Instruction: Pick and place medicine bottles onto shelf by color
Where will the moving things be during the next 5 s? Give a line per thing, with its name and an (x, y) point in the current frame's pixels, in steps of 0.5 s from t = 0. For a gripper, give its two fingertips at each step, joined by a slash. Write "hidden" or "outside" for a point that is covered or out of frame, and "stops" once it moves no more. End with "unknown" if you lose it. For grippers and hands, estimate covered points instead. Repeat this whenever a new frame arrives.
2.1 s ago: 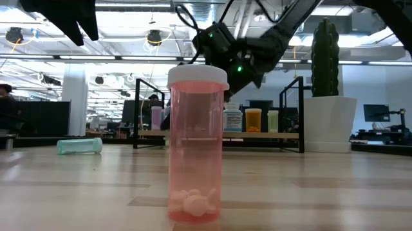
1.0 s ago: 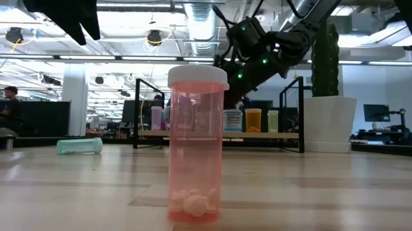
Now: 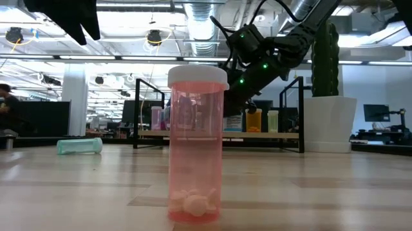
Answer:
robot's right gripper: (205, 114)/(211, 116) (204, 112)/(210, 114) (201, 112)/(207, 114) (199, 120)/(205, 122) (197, 119)/(207, 121) (206, 101)/(217, 106) (206, 93)/(216, 100) (200, 99)/(211, 105) (201, 100)/(212, 104) (204, 102)/(214, 106) (201, 100)/(212, 104)

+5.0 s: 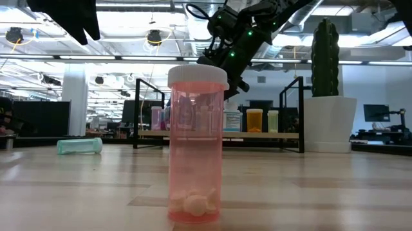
robot's right gripper: (201, 100)/(212, 104) (201, 101)/(211, 105) (202, 104)/(212, 108) (204, 105)/(212, 108) (202, 103)/(209, 106) (201, 102)/(208, 104) (198, 96)/(203, 97) (202, 98)/(208, 99) (198, 108)/(204, 109) (198, 107)/(204, 108) (198, 106)/(207, 106)

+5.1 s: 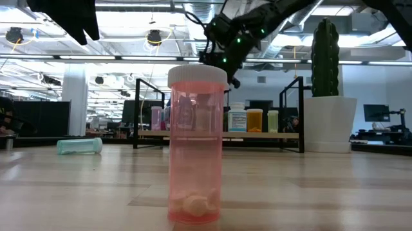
teal pill bottle: (80, 146) (80, 146) (80, 146) (80, 146) (80, 146) (79, 146) (125, 100) hidden hidden hidden hidden
robot's left gripper: (86, 45)/(96, 40) (85, 52)/(94, 48) (65, 95)/(66, 100) (53, 114)/(51, 117) (69, 130)/(76, 129) (61, 155)/(66, 160) (103, 120)/(106, 119) outside outside outside outside
robot's right gripper: (197, 101)/(206, 102) (211, 74)/(217, 76) (249, 48)/(250, 53) (269, 57)/(273, 59) (263, 63)/(267, 65) (264, 64)/(268, 65) (251, 55)/(253, 57) outside/(207, 1) outside outside outside

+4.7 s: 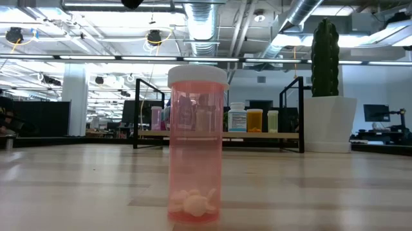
teal pill bottle: hidden hidden hidden (219, 60) (215, 103) (215, 116) stops
robot's left gripper: outside outside outside outside (173, 10)/outside (173, 12)/outside (176, 18)/outside (177, 19)/outside (175, 22)/outside (170, 23)/outside (141, 12)/outside
robot's right gripper: outside outside outside (220, 8)/(219, 17) (216, 100)/(219, 102) (215, 116)/(219, 117) (215, 116)/(219, 117) (214, 113)/(220, 115) (234, 71)/(239, 76) (268, 17)/(257, 39) outside

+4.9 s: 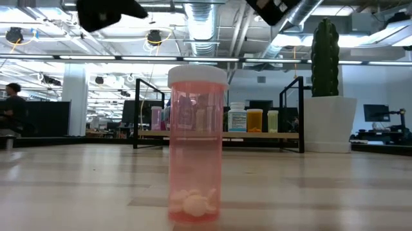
pink pill bottle: (196, 144) (196, 144) (196, 144) (196, 144) (196, 144) (196, 144) (196, 144) (197, 144) (198, 143) (202, 140) (215, 126)
robot's left gripper: (151, 18)/outside outside outside outside outside outside outside outside outside outside outside
robot's right gripper: outside outside/(159, 1) (198, 30)/(179, 61) outside/(163, 10) (218, 31)/(193, 61) (221, 35)/(196, 67) (208, 10)/(186, 52) outside/(185, 46) (168, 76)/(158, 101) (188, 124)/(179, 130) (207, 60)/(200, 68)

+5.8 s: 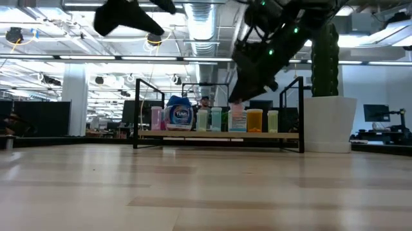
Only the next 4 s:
pink pill bottle: (236, 104) (240, 119) stops
robot's left gripper: (162, 30)/(172, 11) (174, 57)/(184, 47) (176, 61)/(185, 51) (176, 61)/(185, 51) (173, 63)/(182, 53) (139, 28)/(143, 17) (111, 37)/(106, 24) (110, 51)/(102, 38) (109, 72)/(104, 62)
robot's right gripper: (228, 98)/(233, 100) (233, 118)/(240, 119) (233, 117)/(240, 118) (230, 116)/(244, 118) (240, 89)/(254, 93) (263, 63)/(270, 67) (273, 88)/(274, 96) (283, 93)/(282, 101) (296, 109)/(295, 117)

